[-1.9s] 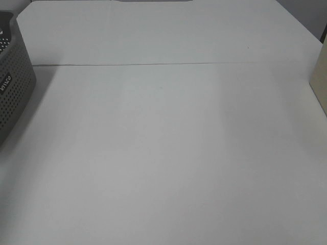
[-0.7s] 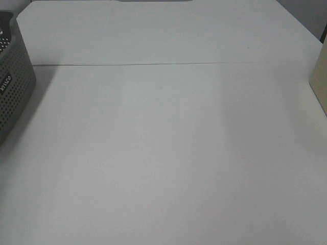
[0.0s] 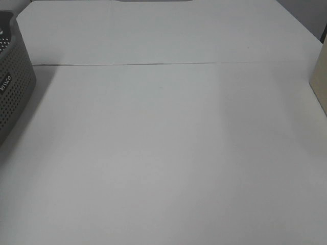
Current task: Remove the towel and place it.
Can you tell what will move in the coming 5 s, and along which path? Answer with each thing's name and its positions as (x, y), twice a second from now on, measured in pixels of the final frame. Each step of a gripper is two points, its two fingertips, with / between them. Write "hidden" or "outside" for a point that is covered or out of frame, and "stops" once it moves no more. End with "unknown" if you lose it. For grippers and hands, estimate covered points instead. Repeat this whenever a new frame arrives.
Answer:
dark towel: hidden hidden hidden hidden hidden hidden hidden (3, 34) (10, 28) (29, 23) (54, 27)

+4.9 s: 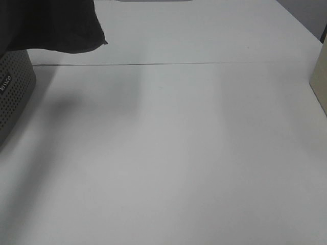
dark towel: (50, 26) (65, 33) (71, 44) (73, 43) (73, 43) (73, 43) (72, 43) (73, 45) (77, 48) (71, 38) (62, 23)
right gripper: outside outside outside (258, 86)/(286, 64) (206, 90)/(230, 70) (154, 94)/(174, 76) (112, 100)/(128, 84) (96, 103)/(107, 93) (107, 102)/(109, 95) outside outside

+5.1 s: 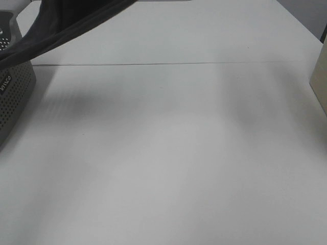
dark towel: (61, 21) (116, 47) (159, 45) (152, 39) (136, 40) (147, 39) (157, 38) (168, 37) (177, 38) (175, 40) (165, 44)

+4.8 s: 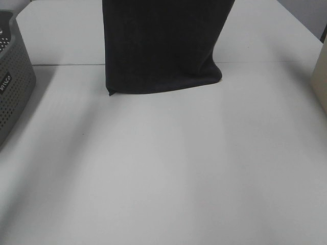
dark towel: (163, 44) (168, 44) (179, 47) (183, 58) (176, 81) (169, 104) (174, 162) (177, 179) (176, 180) stops

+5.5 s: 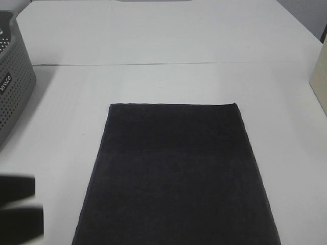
left gripper: (34, 186)/(42, 222) outside outside outside (69, 20)/(42, 33) (87, 34)/(61, 47) (105, 60)/(79, 71) (104, 85)/(79, 93) (106, 102)/(82, 109) (116, 105)/(94, 114) (123, 103)/(102, 112)
right gripper: outside outside outside outside (295, 33)/(267, 18) (286, 48)/(259, 35) (274, 69)/(249, 58) (265, 85)/(242, 75) (257, 99)/(235, 91) (254, 106)/(234, 101) (252, 109)/(234, 106)

